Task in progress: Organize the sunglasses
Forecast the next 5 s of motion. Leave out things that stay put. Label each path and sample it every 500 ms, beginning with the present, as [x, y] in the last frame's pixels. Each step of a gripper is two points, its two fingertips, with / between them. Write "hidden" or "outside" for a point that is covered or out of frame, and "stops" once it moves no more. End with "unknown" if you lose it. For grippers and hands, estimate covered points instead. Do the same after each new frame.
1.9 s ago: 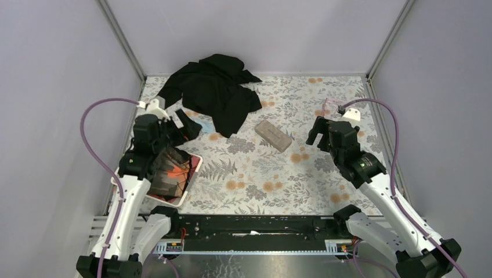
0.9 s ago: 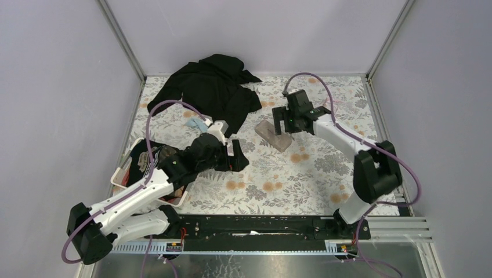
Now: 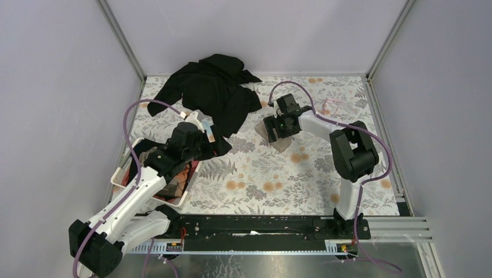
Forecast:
grey glasses case with green lining: [274, 136] [274, 136] [287, 147] [288, 169] [287, 171] [284, 171] [257, 160] [250, 153] stops
robot's left gripper: [213, 150]/[231, 147] [217, 154]/[235, 151] [217, 153]/[235, 150] [218, 155]/[236, 151] [216, 154]/[235, 150] [211, 153]/[230, 146] [229, 149]/[240, 145] [235, 154]/[243, 149] [239, 151]/[245, 146] [242, 147]/[246, 141] [243, 146]/[246, 141]
robot's right gripper: [270, 141]/[285, 136] [272, 145]/[286, 140] [278, 154]/[293, 154] [281, 176]/[298, 180] [278, 174]/[297, 173] [279, 178]/[294, 176] [251, 166]/[258, 165] [250, 160]/[251, 163] [248, 158]/[247, 164] stops

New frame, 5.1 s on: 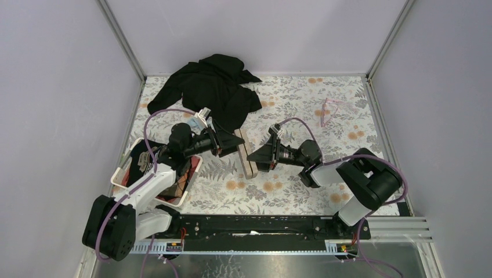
grey glasses case with green lining: [246, 154] [247, 152] [248, 147] [253, 146] [248, 148] [243, 145] [243, 144] [243, 144] [251, 141] stops
robot's left gripper: [243, 146]/[246, 141] [239, 148]/[243, 144] [237, 150]/[240, 150] [240, 148]/[241, 148] [242, 143]/[242, 143] [239, 143]/[240, 143] [222, 147]/[236, 138] [223, 154]/[237, 147] [238, 150]/[242, 148] [243, 136]/[243, 136] [230, 152]/[239, 142]
robot's right gripper: [247, 158]/[245, 164] [251, 153]/[247, 162] [258, 138]/[252, 151] [251, 144]/[249, 158] [254, 154]/[262, 157] [263, 165]/[276, 168] [264, 167]/[279, 169] stops

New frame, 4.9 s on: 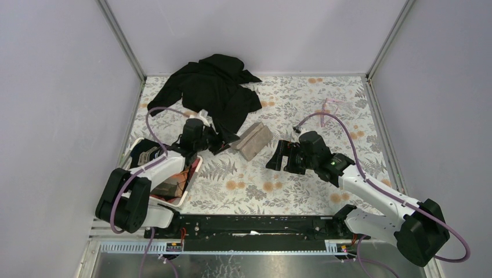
grey glasses case with green lining: [254, 141] [254, 140] [256, 138] [257, 137] [258, 135] [257, 133] [255, 128] [266, 140] [278, 153] [279, 161] [275, 164]
robot's left gripper: [231, 145]/[240, 137] [234, 158]/[238, 143] [240, 154]/[240, 140] [241, 148]/[240, 136] [243, 138]/[242, 129] [244, 130]/[244, 128] [266, 122]/[267, 122] [282, 151]/[282, 151] [287, 168]/[289, 169] [281, 178]/[288, 179] [264, 167]/[273, 167]
robot's right gripper: [267, 166]/[283, 168] [267, 166]/[284, 169] [269, 166]/[285, 168] [270, 167]/[286, 169] [270, 167]/[287, 170] [271, 166]/[288, 169] [287, 153]/[306, 157] [294, 153]/[314, 158] [295, 155]/[315, 159] [296, 155]/[315, 160] [281, 165]/[301, 165]

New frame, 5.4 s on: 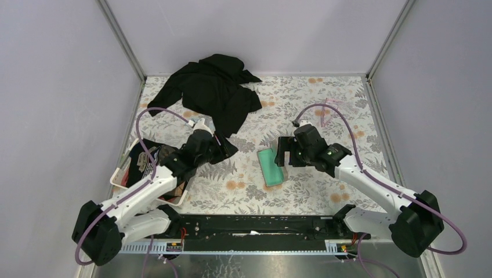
grey glasses case with green lining: [272, 167] [272, 167] [273, 166] [287, 158] [312, 152] [322, 153] stops
light blue cleaning cloth: [201, 125] [201, 125] [201, 125] [201, 125] [201, 125] [201, 125] [201, 126] [210, 131] [229, 143] [263, 170] [268, 175]
robot's left gripper: [228, 153]/[238, 149] [212, 145]/[222, 139] [213, 148]/[223, 142] [214, 150]/[224, 145] [214, 153]/[223, 148] [213, 154]/[223, 149] [197, 141]/[208, 134] [196, 133]/[204, 127] [205, 126]/[205, 126] [257, 178]/[259, 178] [240, 161]/[249, 159]
robot's right gripper: [275, 161]/[295, 160] [275, 161]/[294, 159] [278, 166]/[286, 164] [292, 156]/[295, 155] [326, 150]/[330, 151] [325, 154]/[338, 155] [316, 135]/[337, 140] [308, 138]/[328, 143] [306, 141]/[326, 145] [305, 143]/[325, 147] [290, 165]/[306, 167]

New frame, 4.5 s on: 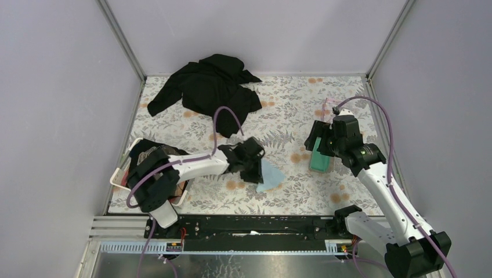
light blue cleaning cloth: [269, 175] [268, 175] [266, 176] [267, 176] [268, 176] [270, 177] [271, 181] [272, 181] [272, 181] [274, 173] [275, 164]
robot's left gripper: [258, 180]/[262, 180] [239, 163]/[248, 160] [243, 178]/[252, 176] [250, 193]/[257, 192] [257, 190]/[263, 189] [263, 191]/[265, 190] [264, 193]/[270, 192] [263, 194]/[271, 193] [268, 193]/[268, 193] [267, 146]/[267, 146] [248, 153]/[258, 153]
robot's right gripper: [305, 143]/[325, 147] [288, 168]/[304, 168] [281, 180]/[290, 180] [282, 176]/[282, 176] [283, 177]/[283, 177] [282, 176]/[282, 176] [282, 176]/[282, 176] [283, 176]/[283, 176] [283, 176]/[283, 176] [277, 151]/[277, 151] [286, 166]/[286, 166]

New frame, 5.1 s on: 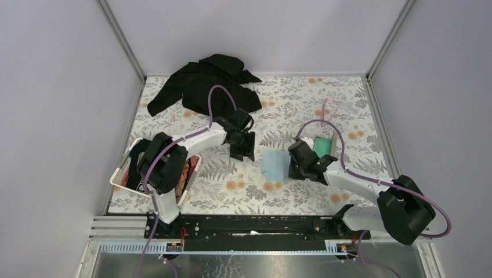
light blue cleaning cloth: [276, 165] [278, 166] [279, 167] [279, 167] [278, 168] [274, 172] [270, 175] stops
robot's left gripper: [244, 160]/[254, 160] [253, 172]/[262, 172] [259, 175]/[267, 175] [262, 175]/[265, 175] [265, 175]/[265, 175] [254, 185]/[255, 185] [247, 189]/[251, 188] [250, 189]/[252, 189] [254, 190]/[254, 190] stops
robot's right gripper: [290, 174]/[290, 174] [291, 174]/[291, 174] [296, 173]/[299, 174] [294, 171]/[297, 171] [295, 170]/[296, 171] [294, 171]/[295, 172] [287, 186]/[291, 187] [282, 186]/[286, 188] stops

